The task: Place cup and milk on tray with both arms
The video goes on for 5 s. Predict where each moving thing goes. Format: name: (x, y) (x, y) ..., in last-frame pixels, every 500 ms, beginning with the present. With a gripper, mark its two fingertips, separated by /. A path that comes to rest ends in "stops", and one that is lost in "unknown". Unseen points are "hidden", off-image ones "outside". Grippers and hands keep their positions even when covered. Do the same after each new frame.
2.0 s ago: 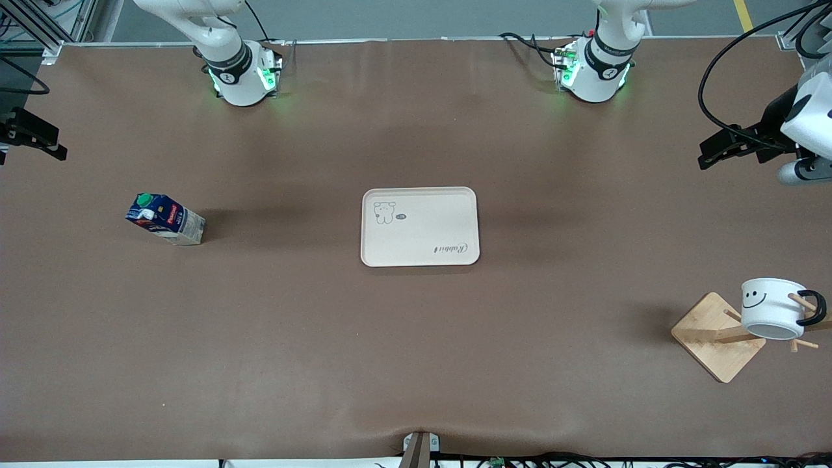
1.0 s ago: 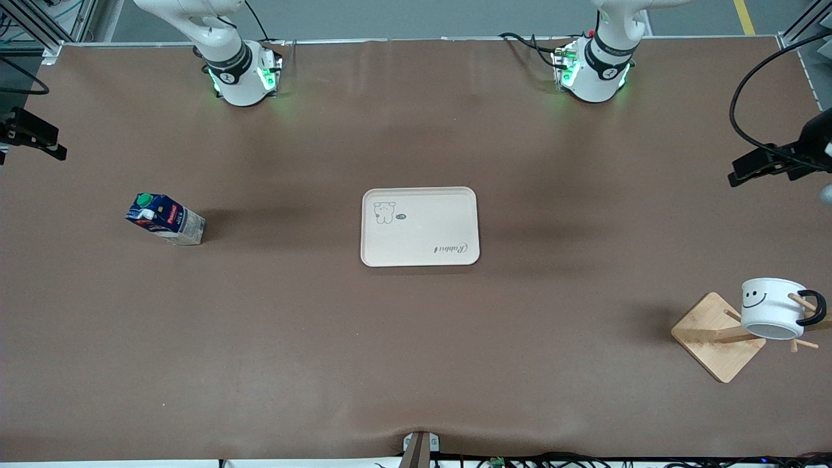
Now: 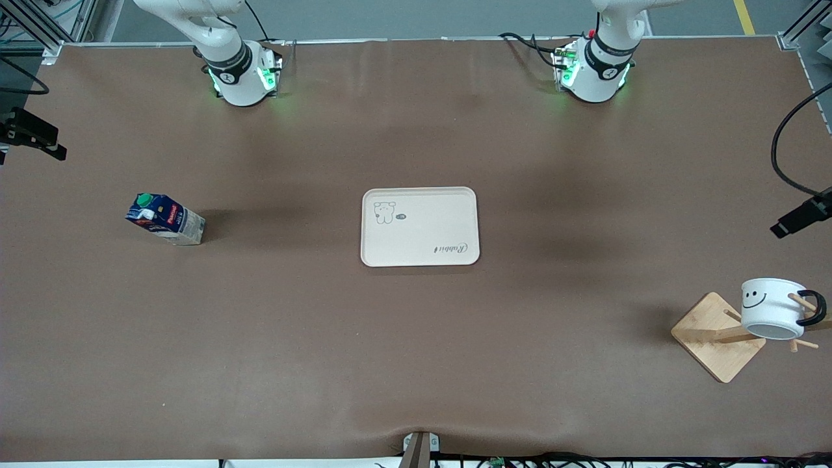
white smiley mug: (776, 308) (776, 308) (776, 308) (776, 308) (776, 308) (775, 311) (776, 314) (779, 314) (773, 309) (768, 305) (754, 299)
robot's left gripper: (776, 234)/(817, 212) (759, 272)/(790, 248) (770, 281)/(797, 259) (758, 285)/(785, 265) (749, 292)/(781, 276) (754, 299)/(780, 288) (755, 300)/(775, 292) (757, 299)/(770, 295) (757, 296)/(762, 294) (759, 292)/(762, 291) (731, 287)/(734, 287)
robot's right gripper: (5, 160)/(63, 155) (5, 160)/(63, 155) (11, 164)/(68, 160) (17, 169)/(73, 165) (17, 169)/(73, 165) (17, 169)/(73, 165) (17, 169)/(73, 165) (23, 173)/(78, 168) (33, 186)/(86, 180) (55, 194)/(106, 188) (56, 198)/(103, 195)

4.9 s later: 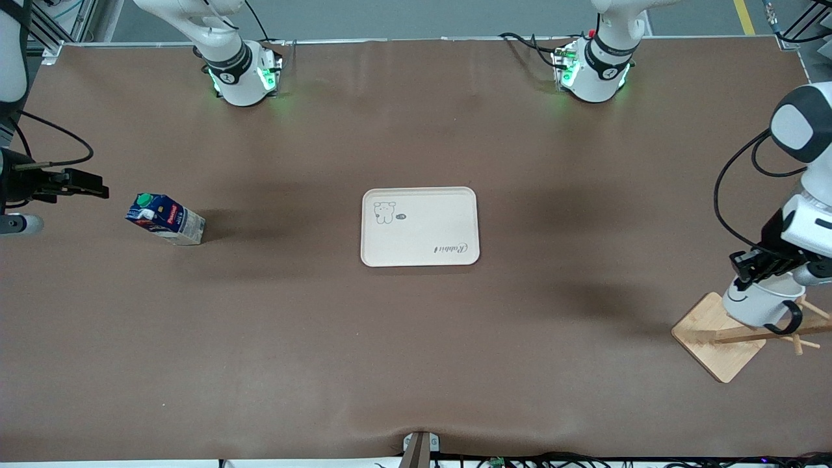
white smiley mug: (763, 302) (720, 291) (677, 280) (630, 263) (556, 234) (490, 212) (469, 209) (459, 210) stops
blue and white milk carton: (166, 220) (166, 220) (166, 220) (166, 220) (166, 220) (166, 220) (167, 218) (169, 216) (172, 210) (214, 204) (298, 205)
robot's left gripper: (740, 287)/(743, 286) (708, 277)/(711, 277) (666, 262)/(669, 262) (618, 244)/(621, 244) (546, 213)/(550, 213) (465, 200)/(467, 200) (436, 208)/(438, 207) (433, 209)/(436, 208) (440, 203)/(442, 202) (429, 209)/(451, 203) (471, 215)/(512, 202)
robot's right gripper: (56, 198)/(105, 193) (56, 203)/(99, 204) (65, 206)/(103, 212) (81, 202)/(117, 208) (115, 210)/(147, 216) (123, 210)/(155, 215) (134, 211)/(162, 215) (134, 205)/(152, 208) (129, 203)/(145, 205) (175, 193)/(193, 197) (275, 183)/(293, 188)

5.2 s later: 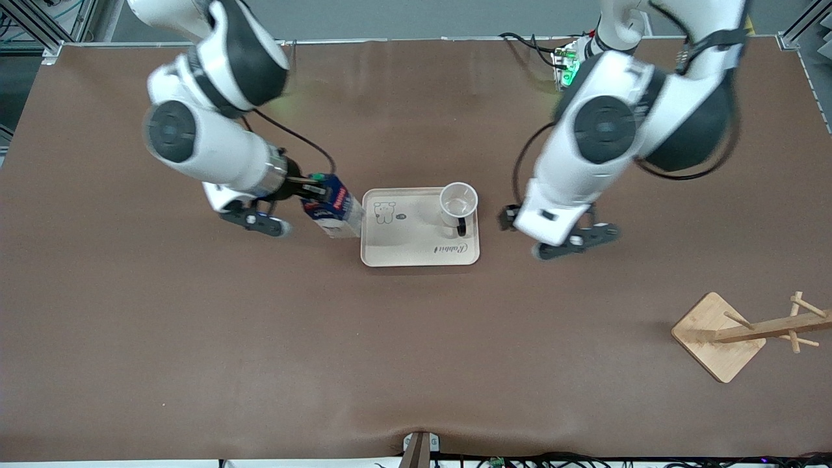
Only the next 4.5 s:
blue and white milk carton: (333, 207) (375, 212) (383, 214) stops
robot's left gripper: (510, 224)/(554, 211) (631, 237)/(684, 227) (718, 234)/(774, 222) (728, 205)/(781, 193) (726, 173)/(783, 166) (701, 153)/(757, 148) (701, 157)/(757, 153) (692, 157)/(748, 154) stops
robot's right gripper: (307, 191)/(325, 197) (363, 197)/(380, 202) (366, 200)/(382, 205) (359, 196)/(394, 207) (360, 187)/(396, 199) (308, 169)/(349, 186) (219, 162)/(264, 178) (104, 177)/(152, 178) (46, 155)/(95, 147) (20, 145)/(73, 142)

